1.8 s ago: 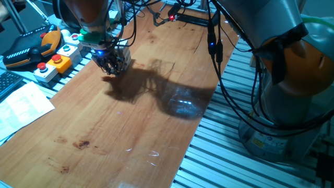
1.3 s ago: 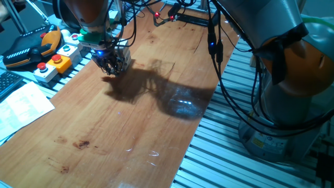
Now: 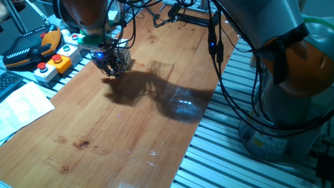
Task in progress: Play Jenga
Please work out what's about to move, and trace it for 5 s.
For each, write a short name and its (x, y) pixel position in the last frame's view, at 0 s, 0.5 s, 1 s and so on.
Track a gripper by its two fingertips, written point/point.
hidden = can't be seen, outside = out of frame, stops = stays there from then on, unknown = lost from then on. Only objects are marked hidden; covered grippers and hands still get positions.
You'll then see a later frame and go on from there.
black two-finger gripper: (110, 76)/(116, 77) (110, 77)/(116, 78) (109, 79)/(116, 80) (109, 80)/(116, 82) (109, 80)/(117, 82) (108, 80)/(119, 82) (109, 76)/(120, 78) (114, 68)/(122, 70) (115, 66)/(123, 68) (116, 67)/(123, 68) (117, 68)/(123, 69)

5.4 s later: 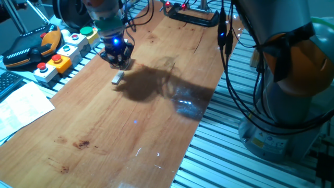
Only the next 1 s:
black two-finger gripper: (118, 67)/(124, 68) (121, 59)/(126, 60) (122, 55)/(128, 56)

